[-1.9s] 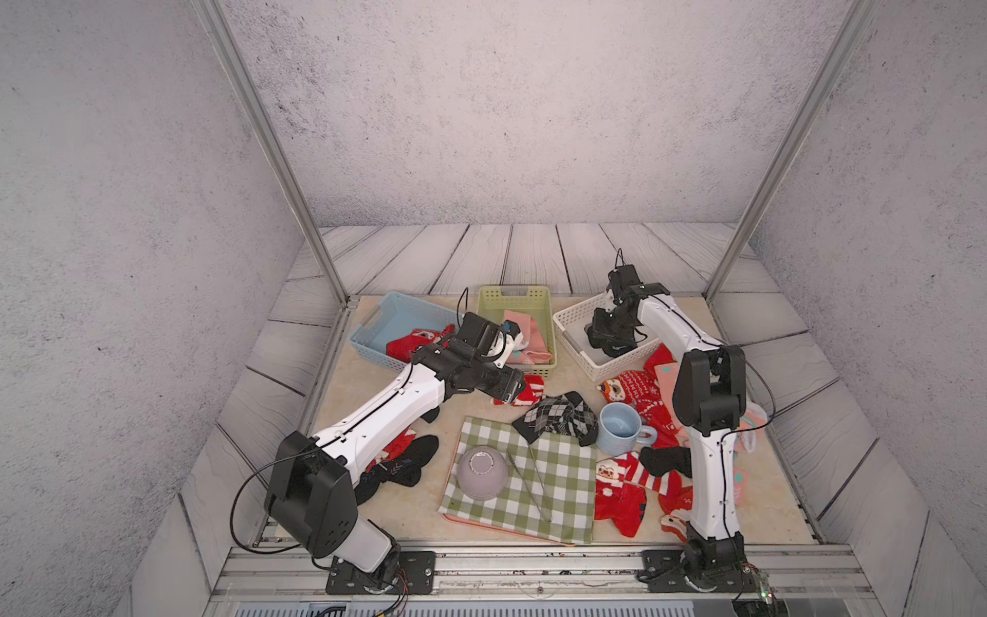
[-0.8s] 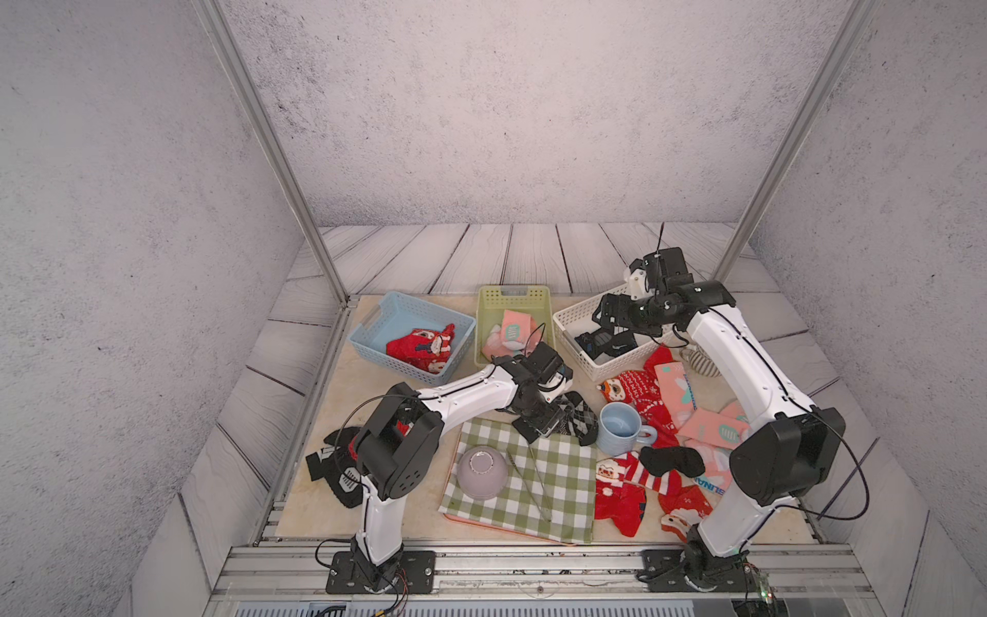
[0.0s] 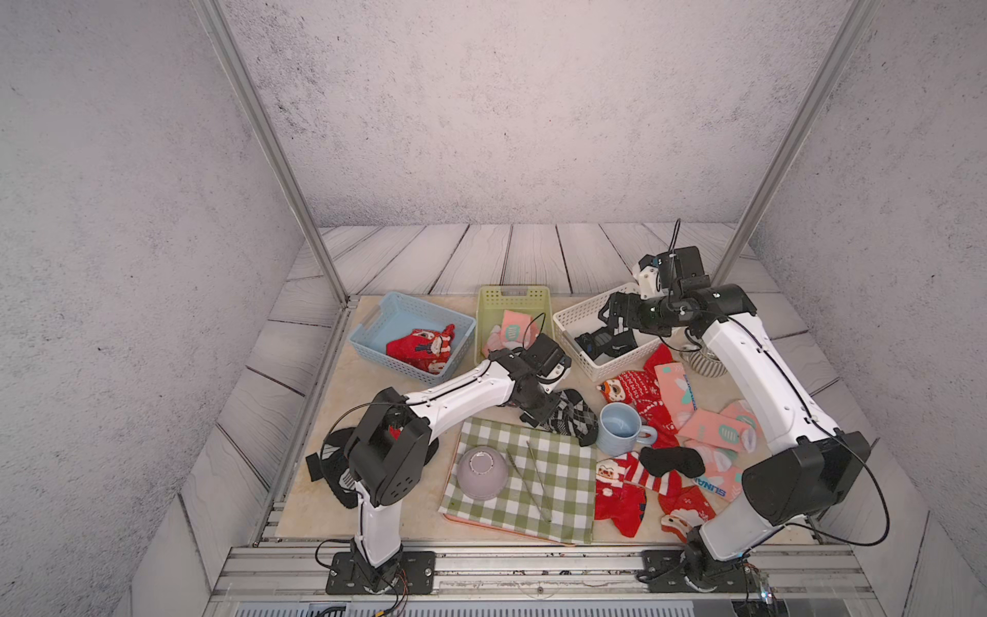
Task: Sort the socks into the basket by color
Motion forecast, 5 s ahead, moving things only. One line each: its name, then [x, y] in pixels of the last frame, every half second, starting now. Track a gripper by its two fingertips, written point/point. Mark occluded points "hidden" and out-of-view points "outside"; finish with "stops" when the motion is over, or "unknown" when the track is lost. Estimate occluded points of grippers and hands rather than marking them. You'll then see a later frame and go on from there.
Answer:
black and grey argyle sock: [557, 409] [562, 384] [560, 330] [573, 288] [591, 307] [601, 329] [607, 337] stops
robot's left gripper: [544, 409]/[545, 410] [550, 364]/[551, 364] [553, 292]/[554, 293] [574, 256]/[575, 257] [593, 285]/[593, 285] [608, 322]/[612, 324] [598, 316]/[615, 325] [575, 291]/[594, 297] [550, 272]/[573, 278] [505, 296]/[530, 302] [453, 317]/[481, 320]
robot's right gripper: [600, 315]/[635, 322] [603, 317]/[639, 324] [610, 330]/[648, 337] [617, 342]/[656, 349] [621, 349]/[661, 355] [620, 359]/[660, 365] [620, 359]/[660, 365] [621, 358]/[661, 364] [621, 359]/[661, 366] [628, 382]/[666, 393] [651, 374]/[688, 392]

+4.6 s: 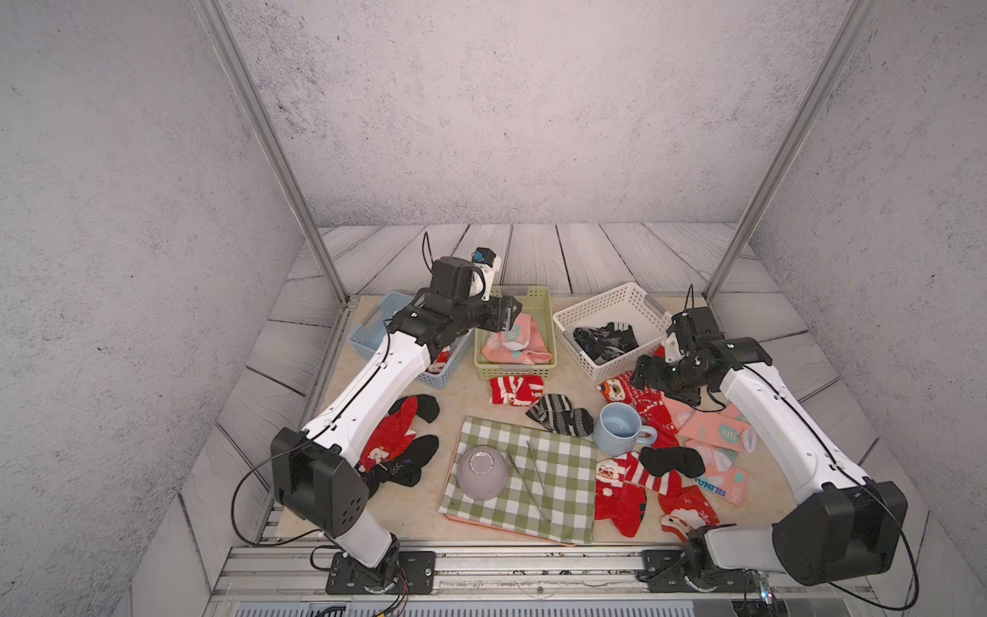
pink patterned sock: [700, 413] [700, 413] [700, 413] [700, 413] [700, 413] [703, 415] [714, 413] [665, 361] [611, 307] [565, 278] [531, 287]
robot's left gripper: [494, 301]/[520, 306] [450, 320]/[478, 323] [450, 339]/[476, 341] [444, 348]/[471, 352] [452, 348]/[476, 350] [452, 348]/[476, 350] [450, 349]/[475, 352] [449, 350]/[474, 352] [447, 352]/[472, 354] [443, 350]/[469, 353] [439, 353]/[465, 355]
robot's right gripper: [632, 382]/[669, 393] [654, 372]/[690, 391] [660, 372]/[695, 391] [659, 372]/[688, 388] [668, 377]/[675, 381] [676, 376]/[678, 377] [693, 357]/[694, 359] [689, 314]/[691, 315] [623, 249]/[625, 249] [566, 226]/[568, 227] [536, 232]/[538, 232]

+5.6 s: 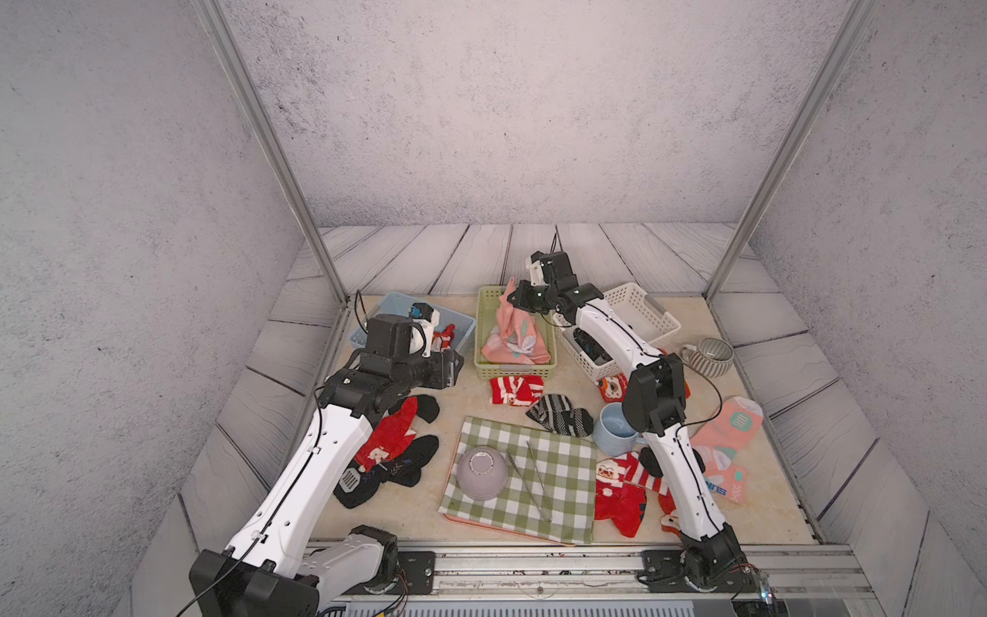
red Christmas sock: [384, 433] [384, 433] [384, 433] [384, 433] [384, 433] [384, 433] [384, 433] [384, 433] [382, 433] [384, 424] [395, 360]
robot's left gripper: [435, 358]/[462, 361] [430, 366]/[458, 367] [423, 372]/[452, 371] [417, 378]/[446, 375] [410, 386]/[439, 381] [402, 405]/[432, 397] [395, 423]/[421, 415] [399, 429]/[410, 425] [400, 420]/[400, 419] [389, 397]/[390, 396] [386, 331]/[387, 330]
robot's right gripper: [508, 297]/[509, 297] [508, 319]/[509, 319] [504, 327]/[519, 331] [500, 304]/[526, 310] [502, 310]/[529, 314] [529, 310]/[562, 310] [562, 326]/[596, 328] [565, 327]/[599, 330] [562, 325]/[595, 329] [560, 326]/[592, 330] [559, 332]/[591, 337]

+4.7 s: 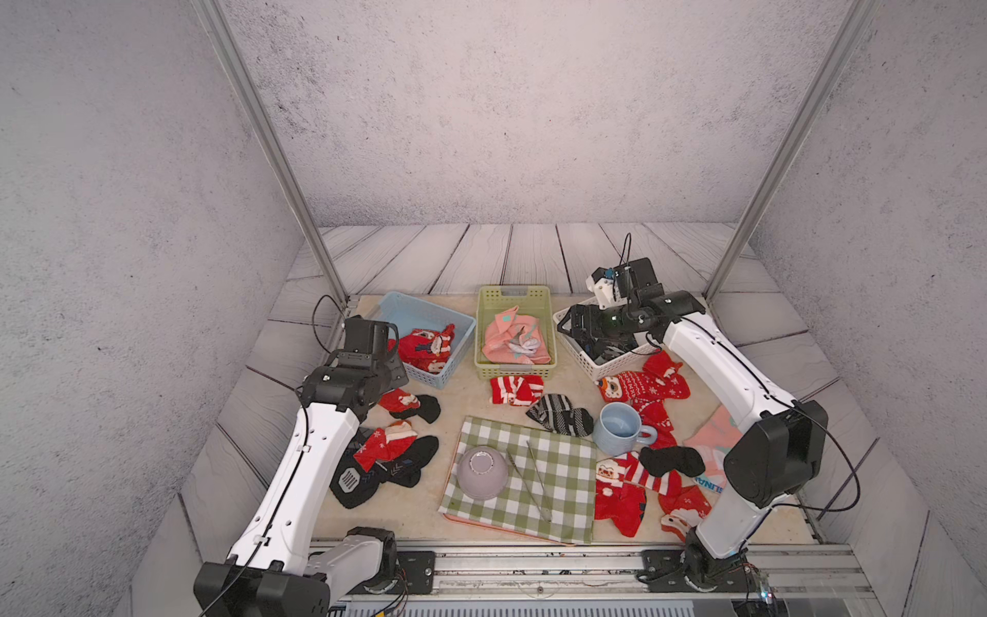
red Christmas sock: [390, 395] [399, 329] [398, 313] [395, 329] [397, 338] [399, 339] [399, 339] [399, 339] hidden hidden hidden
black and grey striped sock: [561, 415] [561, 415] [561, 415] [561, 415] [561, 415] [561, 415] [561, 415] [561, 415] [561, 415] [561, 411] [559, 383]
robot's left gripper: [384, 373]/[385, 373] [395, 303]/[396, 303] [395, 295]/[396, 295] [393, 313]/[393, 313] [398, 325]/[403, 323] [395, 325]/[413, 320] [397, 298]/[417, 292] [416, 332]/[437, 328] [424, 355]/[446, 351] stops
robot's right gripper: [559, 328]/[591, 332] [560, 336]/[592, 341] [565, 336]/[598, 339] [572, 342]/[606, 344] [575, 347]/[610, 349] [579, 348]/[614, 350] [573, 368]/[607, 368] [550, 400]/[582, 396] [545, 413]/[573, 407] [562, 414]/[565, 413] [567, 382]/[569, 381]

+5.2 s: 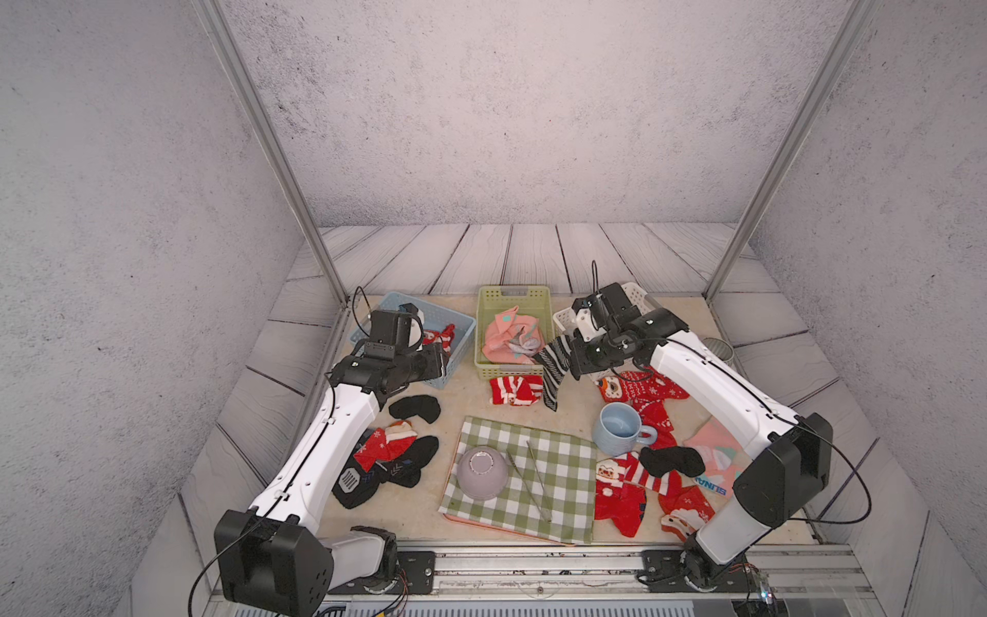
black and grey striped sock: [557, 366] [612, 287] [598, 302] [590, 318] stops
robot's left gripper: [426, 361]/[448, 358] [428, 354]/[450, 351] [428, 351]/[450, 349] [427, 351]/[450, 349] [428, 353]/[451, 350] [427, 354]/[450, 351] [423, 364]/[446, 361] [414, 395]/[437, 389] [414, 415]/[436, 406] [421, 415]/[443, 405] [429, 418]/[432, 418]
robot's right gripper: [574, 362]/[576, 362] [617, 286]/[619, 287] [611, 302]/[613, 302] [600, 323]/[602, 324] [595, 335]/[602, 336] [587, 334]/[611, 340] [589, 317]/[622, 325] [592, 318]/[626, 326] [587, 328]/[622, 334] stops

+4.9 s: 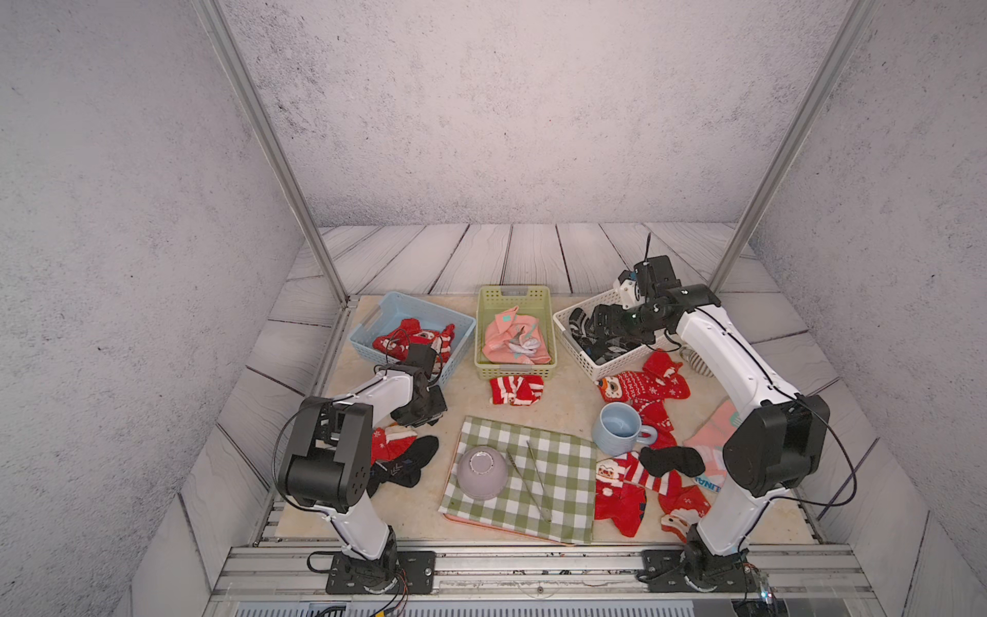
plain black ankle sock: [416, 410] [446, 382] [476, 354] [514, 333] [523, 329] [555, 314] [597, 308] [615, 321] [614, 325] stops
robot's left gripper: [427, 420]/[435, 416] [433, 402]/[434, 402] [480, 357]/[481, 357] [521, 336]/[522, 336] [536, 338]/[537, 338] [518, 340]/[534, 345] [470, 353]/[491, 351] [444, 382]/[466, 377] [429, 397]/[453, 390] [409, 404]/[431, 393] [393, 429]/[413, 416]
robot's right gripper: [587, 329]/[622, 335] [580, 333]/[614, 338] [537, 334]/[559, 338] [516, 326]/[531, 334] [520, 323]/[523, 325] [541, 313]/[542, 313] [596, 301]/[598, 302] [607, 320]/[614, 321] [598, 321]/[629, 325] [605, 300]/[641, 306] [579, 319]/[615, 321]

